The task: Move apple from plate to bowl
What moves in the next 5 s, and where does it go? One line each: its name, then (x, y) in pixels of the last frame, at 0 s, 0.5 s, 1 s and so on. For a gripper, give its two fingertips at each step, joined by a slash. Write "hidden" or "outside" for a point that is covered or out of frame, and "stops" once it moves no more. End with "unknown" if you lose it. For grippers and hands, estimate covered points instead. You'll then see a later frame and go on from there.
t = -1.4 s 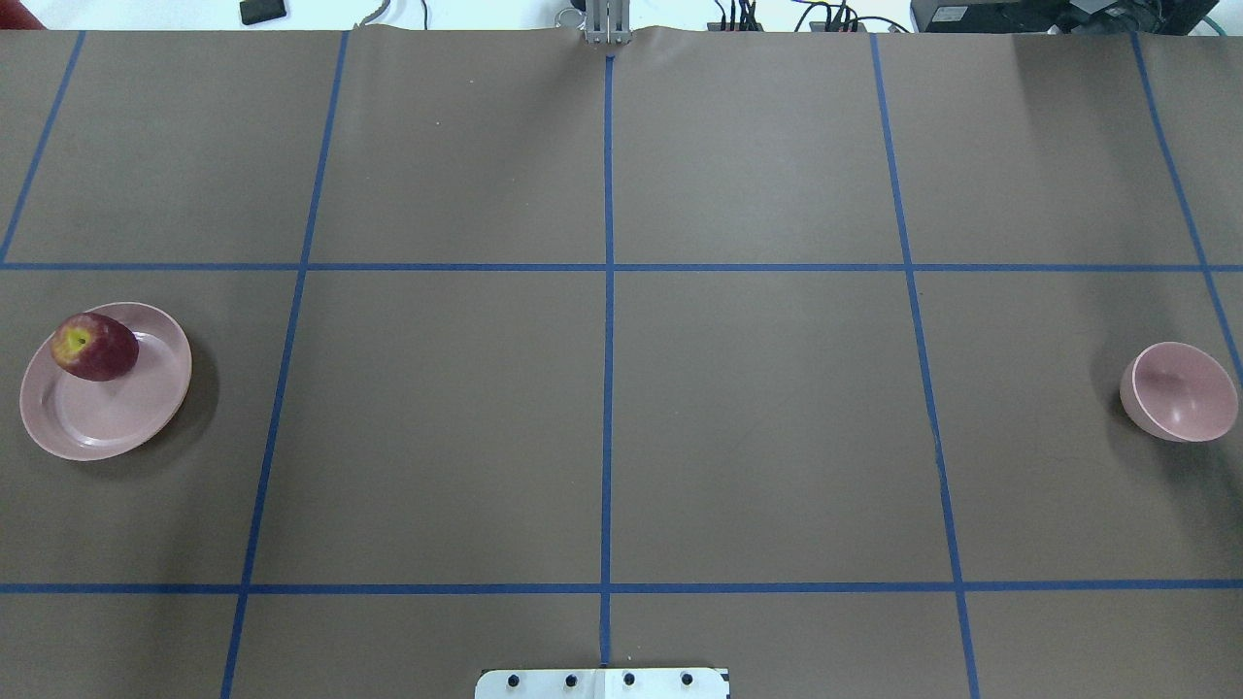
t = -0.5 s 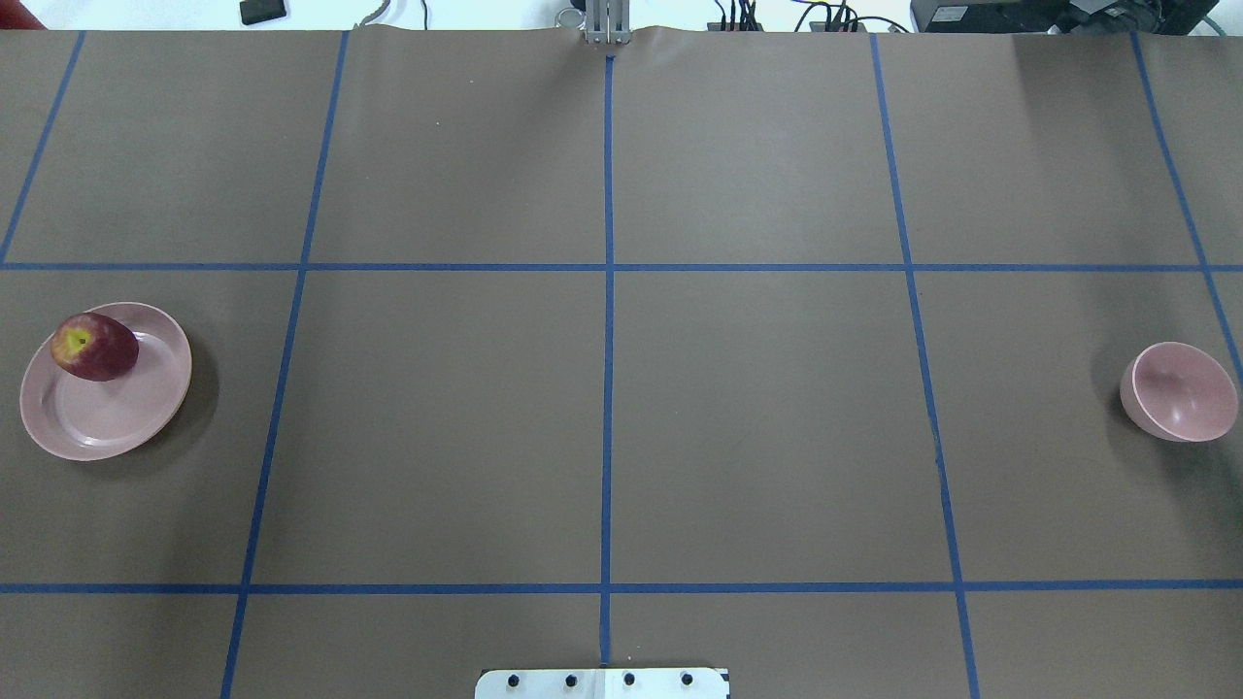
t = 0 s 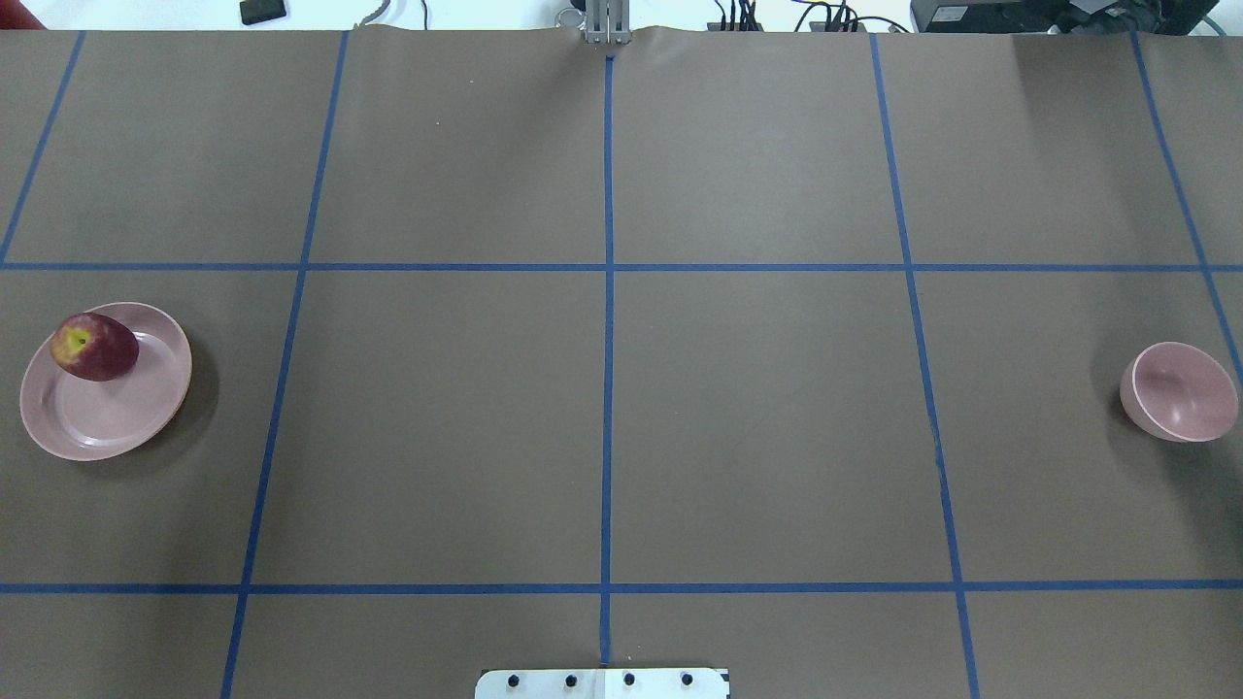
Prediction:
pink bowl: (1177, 392) (1177, 392) (1177, 392) (1171, 391) (1114, 332) (962, 237) (771, 229) (662, 287) (603, 339) (598, 355) (600, 359)
robot's right gripper: outside (1226, 383)/outside (1205, 402)/outside (1195, 385)/(1200, 384) (1138, 310)/(1140, 309) (976, 230)/(978, 230) (810, 239)/(812, 239) (703, 298)/(706, 299) (646, 354)/(649, 355) (642, 371)/(645, 372) (630, 365)/(657, 372)

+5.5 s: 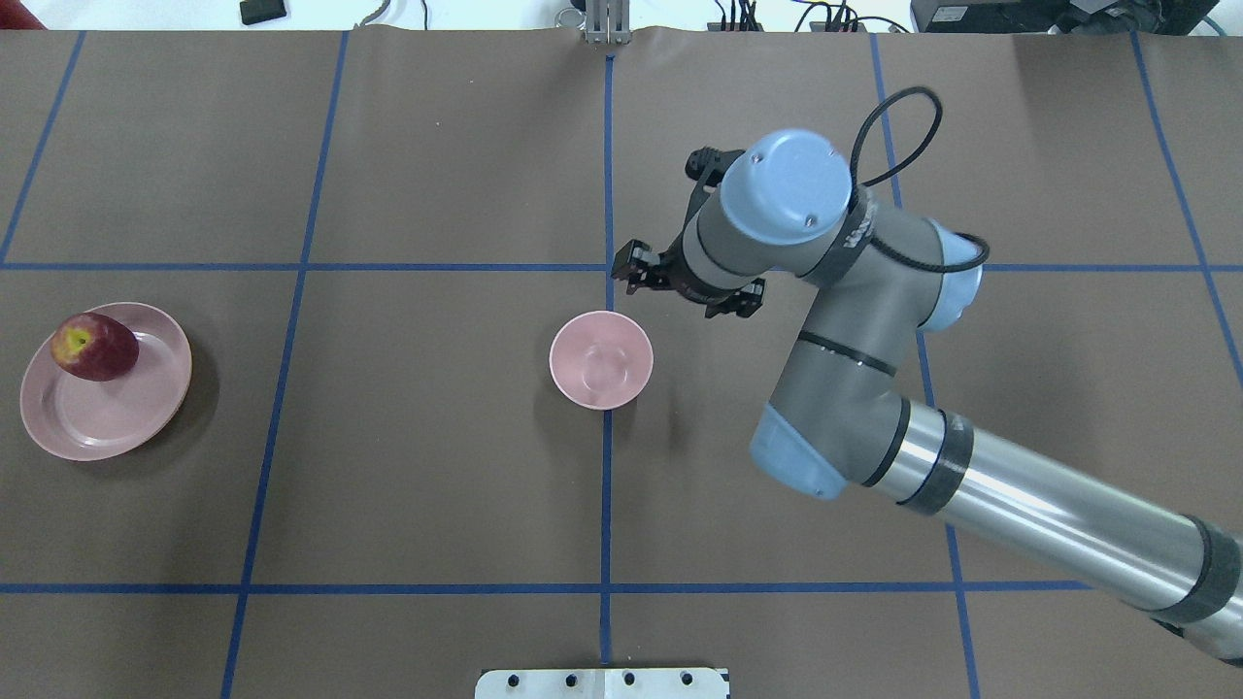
red apple: (95, 346) (95, 346) (95, 346) (95, 346) (95, 346) (95, 345) (94, 344) (93, 344) (110, 330) (167, 295) (337, 269)
robot's left gripper: outside outside outside outside/(3, 277) (24, 304)/(92, 321) (54, 328)/(120, 348) (61, 342)/(126, 363) (72, 343)/(133, 363) (94, 335)/(145, 353) (170, 284)/(226, 294) (340, 275)/(402, 275)
robot's right gripper: (652, 262)/(725, 283) (882, 155)/(956, 159) (1152, 176)/(1223, 160) outside outside stops

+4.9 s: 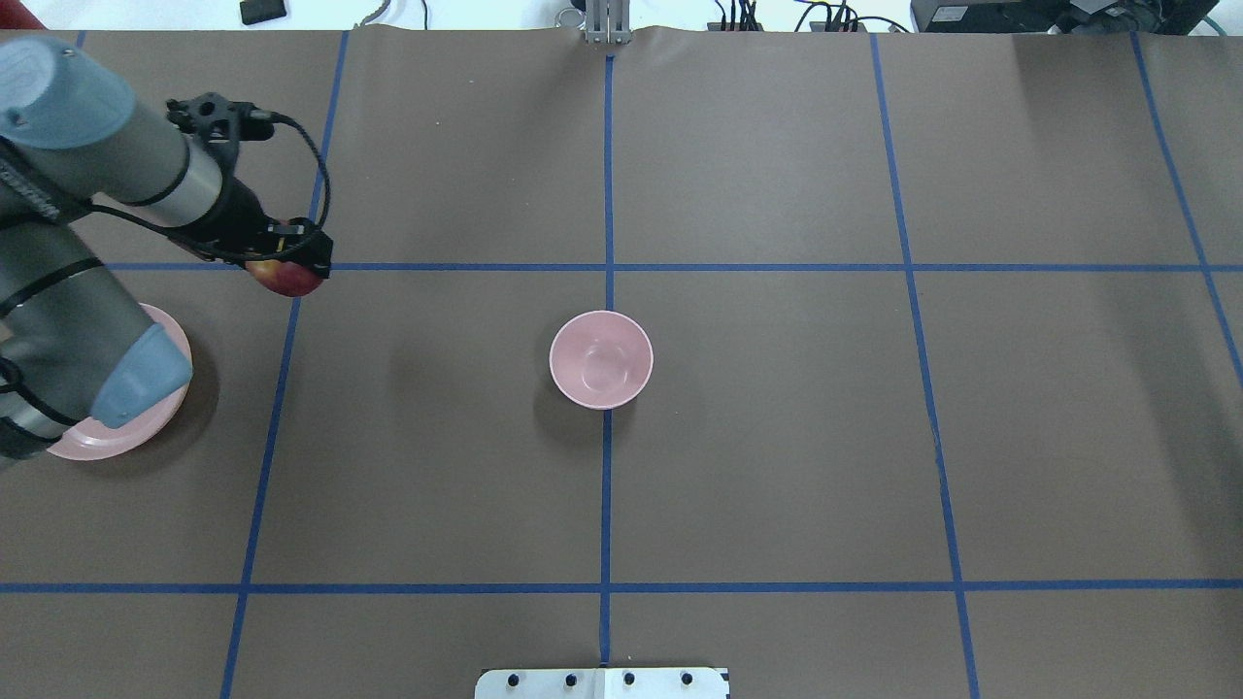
red apple: (286, 260) (475, 293) (572, 328) (603, 356) stops
robot's left gripper: (289, 270)/(349, 272) (466, 300)/(530, 293) (564, 345)/(627, 334) (576, 371)/(637, 362) (576, 372)/(637, 363) (569, 369)/(642, 359) (553, 362)/(629, 355) (378, 326)/(459, 339) (90, 237)/(170, 265) outside outside

